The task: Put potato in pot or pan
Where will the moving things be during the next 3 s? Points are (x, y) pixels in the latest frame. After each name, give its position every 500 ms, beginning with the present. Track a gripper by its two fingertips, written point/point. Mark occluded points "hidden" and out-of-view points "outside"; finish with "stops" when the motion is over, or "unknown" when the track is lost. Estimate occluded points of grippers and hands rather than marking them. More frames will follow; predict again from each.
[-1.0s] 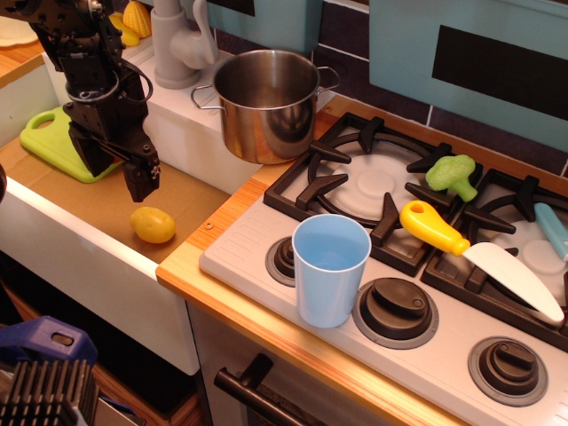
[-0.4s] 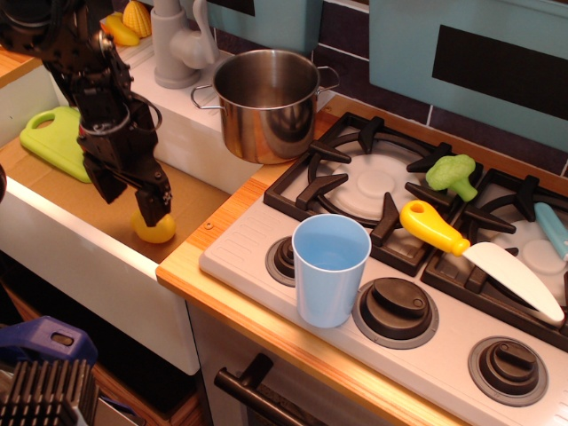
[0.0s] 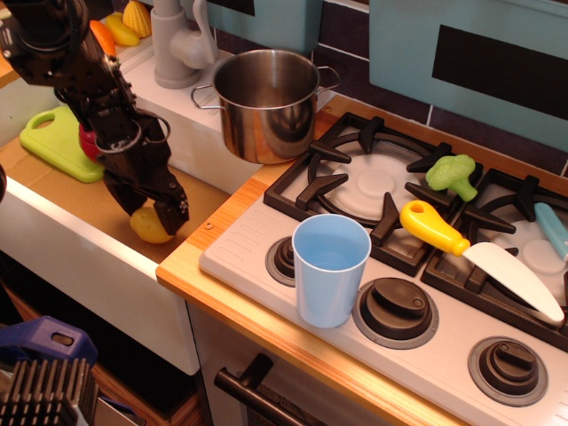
yellow toy potato: (153, 225) (157, 227) (148, 228) (152, 192) (173, 130) (193, 67) (205, 30)
black robot gripper: (132, 214)/(170, 234) (141, 223)/(178, 242) (131, 224)/(170, 245) (134, 187)/(176, 210) (154, 126)/(197, 151) (174, 64)/(217, 92) (186, 27)/(230, 57)

